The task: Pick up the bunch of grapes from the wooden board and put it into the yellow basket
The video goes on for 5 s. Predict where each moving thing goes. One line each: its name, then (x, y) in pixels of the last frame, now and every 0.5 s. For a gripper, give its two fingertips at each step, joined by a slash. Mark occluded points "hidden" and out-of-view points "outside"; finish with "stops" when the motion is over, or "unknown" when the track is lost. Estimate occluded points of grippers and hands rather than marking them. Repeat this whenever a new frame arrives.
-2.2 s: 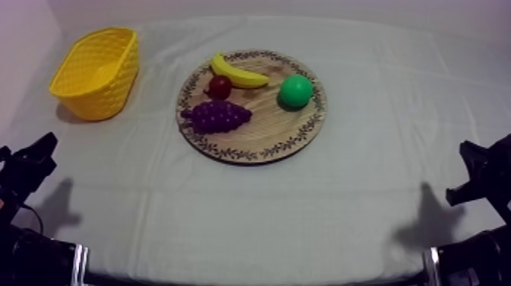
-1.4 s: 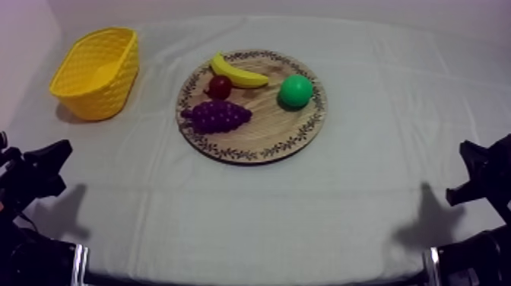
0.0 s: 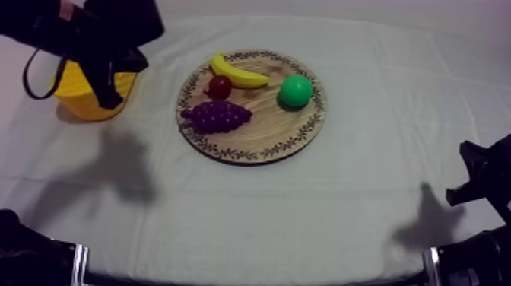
purple bunch of grapes: (216, 117) (216, 117) (216, 117) (216, 117) (216, 117) (216, 117) (216, 117) (216, 117) (218, 108) (221, 94) (224, 79)
robot's left gripper: (138, 72)/(138, 72) (178, 67)/(178, 67) (200, 76)/(201, 80) (196, 74)/(204, 106) (194, 75)/(206, 118) (203, 83)/(215, 126) (213, 90)/(225, 132) (215, 97)/(227, 137) (212, 104)/(223, 132) (211, 104)/(222, 130) (212, 76)/(225, 106)

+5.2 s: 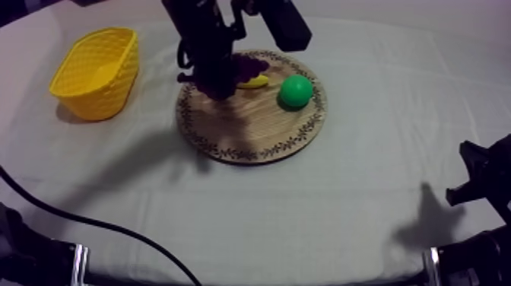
purple bunch of grapes: (225, 74) (205, 41) (150, 20) (96, 20) (77, 29) (86, 48) (100, 67) (103, 77) (104, 81) stops
robot's left gripper: (214, 63)/(227, 95) (196, 38)/(213, 67) (138, 16)/(161, 34) (82, 22)/(107, 30) (66, 30)/(91, 35) (76, 51)/(101, 54) (89, 71)/(115, 73) (85, 70)/(124, 73) (76, 56)/(114, 56) (65, 39)/(97, 39) (55, 44)/(75, 46)

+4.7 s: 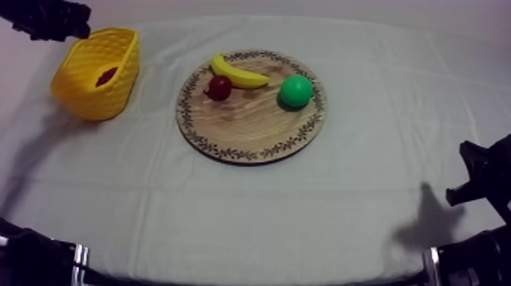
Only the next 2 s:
robot's left gripper: (62, 38)/(88, 40) (52, 57)/(66, 58) (41, 109)/(42, 109) (43, 148)/(43, 148) (43, 148)/(43, 148)

